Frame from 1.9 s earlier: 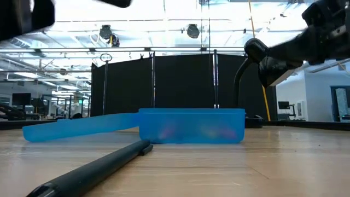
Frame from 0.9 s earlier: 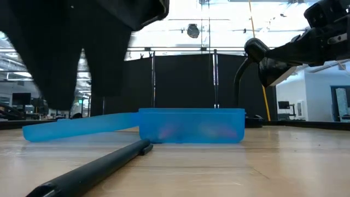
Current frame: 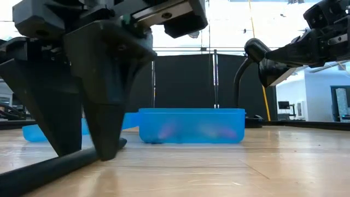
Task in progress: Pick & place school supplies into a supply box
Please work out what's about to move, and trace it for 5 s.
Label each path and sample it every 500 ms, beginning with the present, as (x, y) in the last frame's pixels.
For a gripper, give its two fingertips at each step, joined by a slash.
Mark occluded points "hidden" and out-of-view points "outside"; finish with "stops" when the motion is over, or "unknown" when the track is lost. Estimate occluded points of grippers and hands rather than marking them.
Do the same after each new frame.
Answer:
black pen: (61, 166) (68, 161) (133, 70) (184, 26) (189, 85) hidden hidden hidden hidden hidden hidden
robot's left gripper: outside outside (111, 60)/(116, 57) (188, 34)/(190, 33) (194, 85)/(196, 85) (180, 123)/(182, 123) (175, 125)/(186, 125) (173, 32)/(177, 28) (133, 9)/(132, 10) outside (113, 2)/(113, 2)
robot's right gripper: (271, 65)/(271, 66) (271, 66)/(271, 66) (272, 68)/(272, 68) (271, 65)/(271, 65) (273, 67)/(272, 67) (274, 67)/(274, 67) (274, 67)/(274, 67) (274, 70)/(274, 70) (275, 45)/(275, 45) (252, 24)/(252, 24) (269, 36)/(269, 36)

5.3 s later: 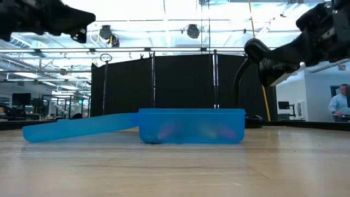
robot's left gripper: (96, 13)/(96, 13) (78, 44)/(78, 44) (74, 57)/(74, 57) (77, 60)/(75, 59) stops

